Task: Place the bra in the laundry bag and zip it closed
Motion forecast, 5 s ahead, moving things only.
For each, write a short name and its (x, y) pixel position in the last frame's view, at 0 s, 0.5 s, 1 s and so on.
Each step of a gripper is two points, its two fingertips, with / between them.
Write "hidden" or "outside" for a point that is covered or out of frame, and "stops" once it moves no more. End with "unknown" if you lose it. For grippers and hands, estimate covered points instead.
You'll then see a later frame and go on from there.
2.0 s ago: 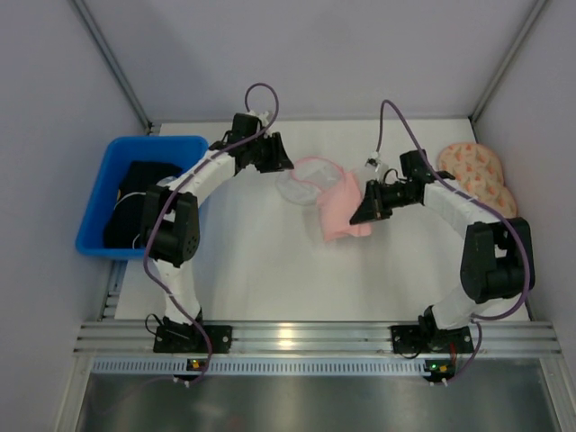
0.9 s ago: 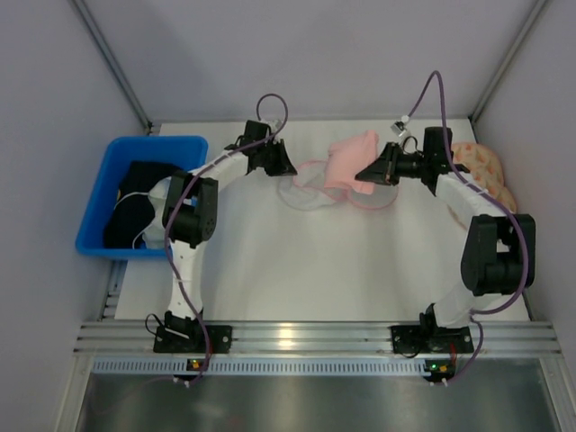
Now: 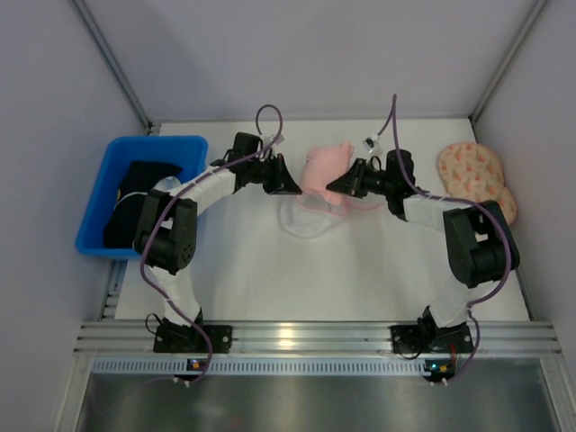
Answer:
pink bra: (327, 172) (317, 201) (308, 215) (305, 221) (307, 222) (307, 224) (303, 247) (304, 257) (300, 250) stops
white mesh laundry bag with pink trim: (321, 206) (310, 208) (304, 225) (304, 231) (306, 232) (305, 234) (302, 244) (303, 250) (304, 242) (308, 238) (306, 238)
robot's left gripper: (301, 192)/(301, 192) (300, 189)/(300, 189) (287, 194)/(290, 194) (270, 199)/(276, 198) (275, 243)/(281, 238) (284, 237)/(284, 237) (288, 207)/(288, 207) (292, 208)/(292, 208) (290, 208)/(291, 208) (288, 206)/(290, 205) (286, 204)/(291, 203)
robot's right gripper: (327, 187)/(328, 187) (314, 216)/(314, 216) (312, 230)/(313, 230) (315, 239)/(315, 239) (317, 238)/(317, 238) (316, 241)/(317, 240) (310, 261)/(310, 261) (310, 271)/(310, 271) (301, 248)/(311, 245) (349, 205)/(368, 200) (349, 214)/(359, 215)

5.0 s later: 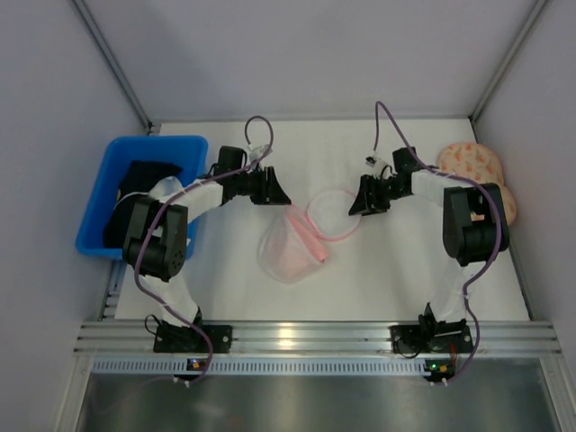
pink bra: (299, 247) (299, 247) (299, 247) (295, 249) (297, 243) (309, 241) (313, 233) stops
white mesh laundry bag with pink trim: (306, 238) (304, 235) (304, 230) (309, 227) (322, 222) (324, 223) (320, 220) (316, 226) (313, 230) stops
robot's left gripper: (285, 203)/(291, 202) (281, 173)/(288, 190) (311, 225)/(310, 237) (297, 254)/(297, 255) (304, 243)/(304, 259) (312, 208)/(319, 227) (291, 183)/(307, 185) (302, 181)/(317, 171) (315, 190)/(331, 177) (316, 204)/(317, 204) (302, 222)/(302, 222)
robot's right gripper: (350, 214)/(357, 215) (351, 209)/(351, 209) (353, 197)/(353, 197) (361, 193)/(361, 193) (380, 196)/(380, 196) (372, 202)/(372, 202) (357, 191)/(357, 191) (351, 193)/(351, 193) (339, 198)/(339, 198) (324, 219)/(329, 209) (347, 198)/(363, 182)

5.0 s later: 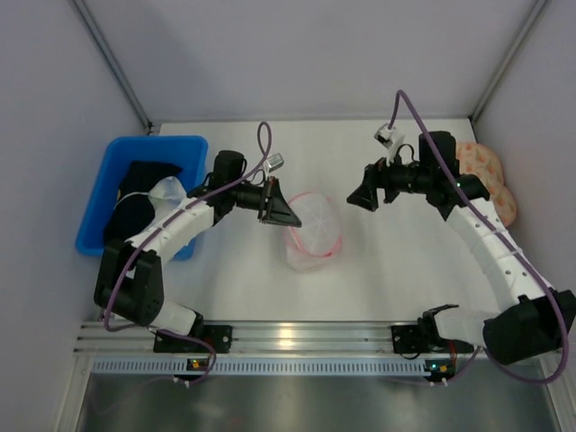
robot's left gripper: (301, 224)/(301, 224) (301, 231)/(301, 231) (305, 220)/(305, 220) (289, 204)/(290, 201) (280, 187)/(292, 197) (304, 210)/(314, 231) (312, 226)/(312, 226) (306, 232)/(306, 232) (306, 237)/(306, 237) (306, 233)/(306, 233) (321, 213)/(322, 227)
robot's right gripper: (348, 198)/(364, 184) (344, 217)/(354, 219) (336, 218)/(344, 222) (328, 220)/(328, 220) (330, 220)/(330, 220) (328, 222)/(328, 222) (327, 223)/(327, 223) (328, 218)/(336, 224) (326, 222)/(333, 226) (328, 225)/(328, 225) (327, 225)/(327, 225)

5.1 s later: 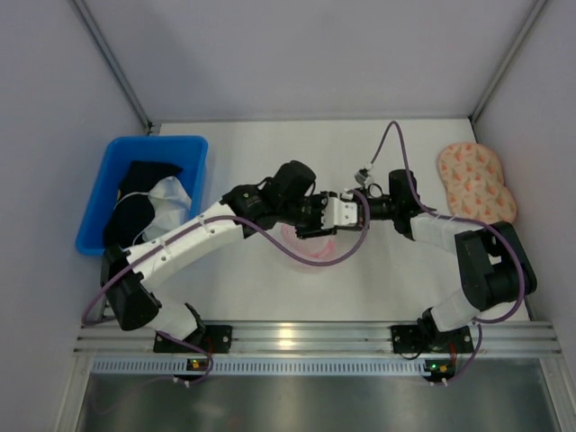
robot's left gripper: (328, 218)/(328, 233) (342, 248)/(340, 263) (324, 265)/(320, 280) (333, 241)/(331, 257) (341, 237)/(338, 253) (322, 259)/(319, 270) (324, 247)/(320, 261) (344, 237)/(339, 251) (337, 234)/(333, 246) (331, 243)/(331, 244) (329, 252)/(329, 252)

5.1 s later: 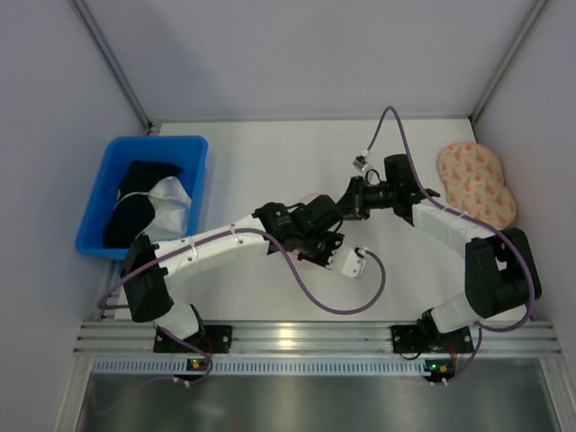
pink bra: (311, 236) hidden hidden (303, 250) (303, 255) (303, 254) (303, 252) stops
white mesh laundry bag with pink trim: (311, 228) (308, 231) (304, 238) (302, 246) (303, 255) (302, 253) (302, 248) (303, 246) stops
robot's left gripper: (325, 255)/(325, 255) (317, 263)/(317, 263) (319, 264)/(319, 264) (333, 262)/(333, 262) (340, 255)/(340, 255) (337, 260)/(337, 260) (318, 279)/(318, 279) (326, 266)/(326, 266) (337, 252)/(337, 252) (325, 265)/(325, 265) (311, 280)/(311, 280)
robot's right gripper: (327, 216)/(327, 216) (328, 218)/(329, 218) (326, 213)/(327, 213) (336, 202)/(347, 204) (323, 238)/(329, 238) (322, 241)/(322, 241) (320, 221)/(320, 221) (328, 210)/(338, 209) (328, 234)/(336, 235) (329, 230)/(329, 230) (323, 210)/(323, 210)

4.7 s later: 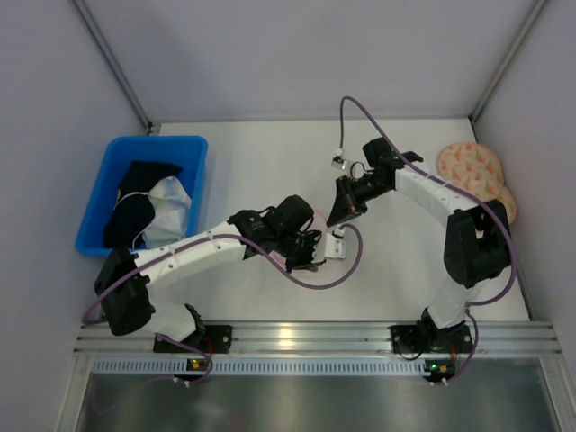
pink bra: (303, 247) (305, 249) (308, 248) (307, 247) (306, 247) (306, 243) (306, 242) (307, 241) (310, 239) (319, 229) (333, 204)
white mesh laundry bag with pink trim: (301, 241) (303, 244) (307, 242) (305, 241) (305, 241) (303, 237) (302, 236) (304, 236) (309, 234) (319, 224) (333, 200)
robot's left gripper: (317, 271)/(317, 271) (320, 271)/(320, 271) (340, 247)/(340, 247) (335, 254)/(335, 254) (319, 270)/(319, 270) (335, 254)/(335, 254) (337, 250)/(337, 250) (320, 262)/(320, 262) (311, 261)/(311, 264) (304, 239)/(307, 267) (282, 209)/(297, 229)
robot's right gripper: (328, 225)/(328, 225) (321, 209)/(328, 209) (332, 220)/(341, 222) (326, 234)/(326, 234) (325, 216)/(325, 216) (336, 213)/(346, 214) (328, 238)/(332, 239) (331, 233)/(331, 233) (334, 230)/(334, 230) (339, 217)/(339, 217) (361, 184)/(361, 184)

